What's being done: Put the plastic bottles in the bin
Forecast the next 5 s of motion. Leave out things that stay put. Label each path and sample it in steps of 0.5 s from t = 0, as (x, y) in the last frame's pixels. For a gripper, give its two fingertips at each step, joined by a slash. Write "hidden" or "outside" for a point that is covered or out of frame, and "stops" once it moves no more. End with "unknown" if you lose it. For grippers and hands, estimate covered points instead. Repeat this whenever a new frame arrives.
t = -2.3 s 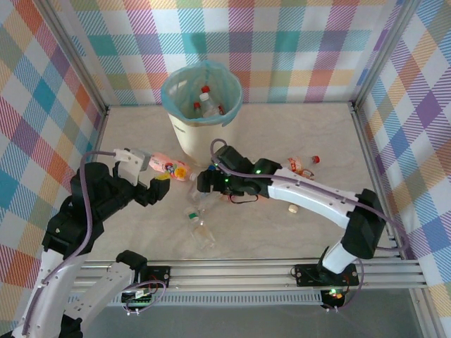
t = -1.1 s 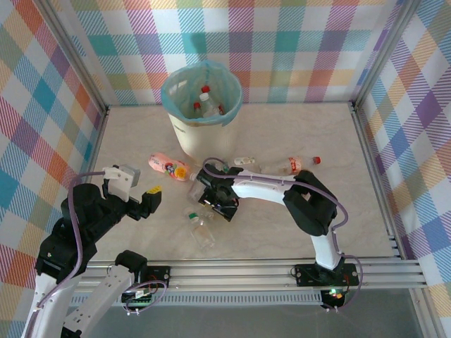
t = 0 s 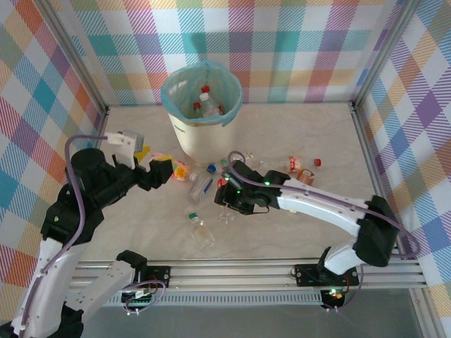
clear bottle with bright red label: (224, 195) (227, 182) (230, 169) (227, 163) (221, 144) (218, 132) (214, 120) (211, 111) (206, 111) (202, 112) (199, 112)
robot's left gripper: (151, 148)/(173, 156) (184, 129)/(201, 130) (205, 120)/(220, 116) (213, 124)/(220, 121) (207, 103)/(212, 101) (183, 34)/(192, 33) (207, 57)/(214, 58) (207, 88)/(213, 88) (198, 81)/(214, 81) (185, 53)/(204, 54) (172, 87)/(191, 94)
robot's right gripper: (219, 200)/(232, 205) (235, 200)/(246, 200) (230, 188)/(239, 184) (226, 183)/(234, 178) (218, 166)/(239, 155) (218, 116)/(249, 104) (218, 119)/(248, 107) (218, 121)/(248, 110) (217, 122)/(248, 111) (217, 120)/(247, 110) (221, 162)/(241, 137)

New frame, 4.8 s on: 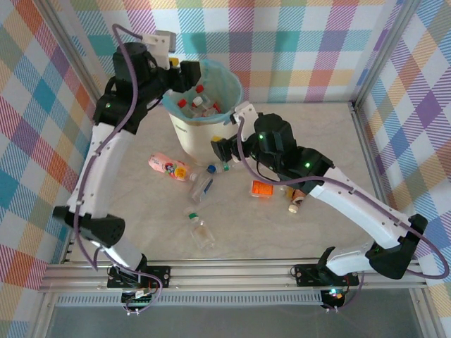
clear square bottle with green cap: (202, 231) (202, 231) (202, 231) (201, 229) (199, 217) (198, 206) (196, 194) (196, 183) (195, 170) (193, 155) (194, 128)
robot's left gripper: (179, 61)/(198, 64) (161, 128)/(180, 139) (131, 175)/(152, 172) (120, 188)/(141, 181) (121, 187)/(141, 180) (121, 173)/(141, 166) (165, 140)/(181, 137) (181, 141)/(192, 140) (184, 138)/(189, 138) (176, 118)/(182, 117) (165, 81)/(173, 79)
robot's right gripper: (216, 137)/(243, 120) (228, 190)/(239, 165) (202, 227)/(217, 210) (195, 238)/(213, 223) (197, 240)/(211, 228) (198, 230)/(209, 220) (195, 202)/(205, 189) (194, 188)/(205, 174) (194, 186)/(206, 171) (191, 177)/(208, 156) (205, 153)/(232, 133)

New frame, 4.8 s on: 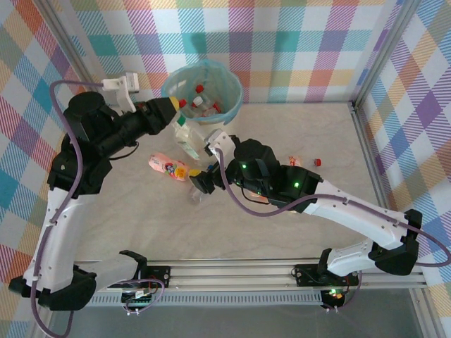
clear square bottle with green cap: (189, 138) (202, 113) (214, 100) (221, 103) (222, 102) stops
robot's left gripper: (170, 101)/(176, 100) (182, 59)/(190, 57) (216, 76)/(224, 76) (223, 91)/(231, 92) (220, 92)/(227, 92) (211, 77)/(226, 77) (199, 61)/(214, 61) (187, 101)/(204, 108) (177, 147)/(194, 162) (173, 166)/(191, 186) (170, 172)/(187, 190)
robot's right gripper: (193, 169)/(216, 145) (228, 129)/(259, 116) (221, 134)/(250, 121) (219, 139)/(247, 125) (219, 140)/(246, 127) (218, 140)/(246, 127) (220, 139)/(248, 126) (262, 136)/(288, 131) (260, 186)/(275, 172) (263, 198)/(272, 178) (263, 204)/(268, 190)

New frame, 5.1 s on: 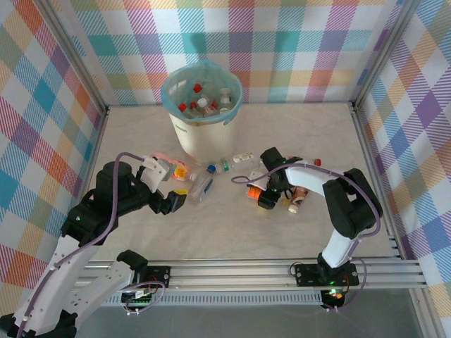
bottle with orange label: (266, 194) (257, 178) (242, 158) (234, 155) (230, 153) (211, 94) (200, 86) (204, 103) (204, 102) (202, 101) hidden
robot's left gripper: (168, 172)/(186, 190) (182, 149)/(200, 164) (229, 142)/(238, 167) (236, 147)/(241, 165) (233, 143)/(238, 160) (204, 81)/(219, 93) (189, 67)/(205, 69) (199, 93)/(213, 95) (195, 93)/(208, 93) (198, 90)/(211, 89) (208, 104)/(220, 105)
robot's right gripper: (263, 204)/(267, 191) (251, 180)/(259, 166) (232, 168)/(236, 152) (224, 175)/(226, 158) (222, 173)/(226, 147) (233, 137)/(255, 108) (229, 136)/(251, 109) (234, 143)/(255, 118) (235, 145)/(256, 120) (235, 144)/(257, 120) (232, 147)/(253, 124)

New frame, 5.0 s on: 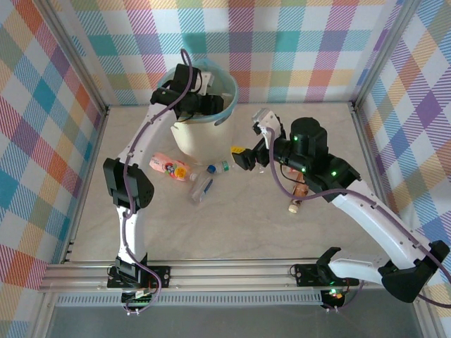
Coca-Cola bottle with red cap: (289, 164) (289, 164) (289, 164) (289, 164) (289, 164) (289, 164) (289, 151) (289, 136) (281, 112) (246, 118) (228, 121)
robot's left gripper: (208, 105)/(220, 105) (201, 84)/(217, 85) (200, 89)/(216, 93) (217, 131)/(230, 145) (212, 139)/(225, 154) (203, 140)/(217, 156) (200, 142)/(214, 158) (199, 134)/(214, 149) (204, 97)/(223, 105) (216, 78)/(231, 79) (224, 85)/(227, 85)
robot's right gripper: (232, 147)/(253, 124) (232, 148)/(252, 124) (247, 140)/(270, 124) (290, 137)/(311, 146) (273, 153)/(289, 170) (269, 155)/(282, 173) (270, 160)/(279, 174) (276, 144)/(283, 153) (273, 122)/(282, 126) (239, 135)/(246, 130) (228, 146)/(234, 138)

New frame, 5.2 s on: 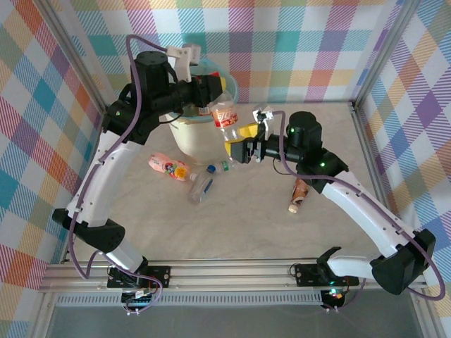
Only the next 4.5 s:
Coca-Cola bottle with red cap: (226, 120) (198, 60) (212, 82) (198, 88) (195, 91) (197, 97) (202, 99) (196, 100) (191, 101) (187, 101)
robot's left gripper: (217, 81)/(222, 81) (175, 22)/(182, 21) (201, 51)/(207, 51) (178, 62)/(184, 60) (175, 65)/(181, 63) (185, 70)/(192, 70) (192, 71)/(199, 72) (189, 73)/(202, 74) (159, 71)/(181, 66) (159, 77)/(179, 72)
robot's right gripper: (226, 144)/(238, 132) (239, 126)/(260, 113) (242, 130)/(262, 118) (241, 133)/(261, 121) (239, 135)/(258, 124) (237, 136)/(255, 126) (236, 136)/(255, 126) (235, 137)/(254, 127) (235, 137)/(254, 127) (242, 134)/(264, 127)

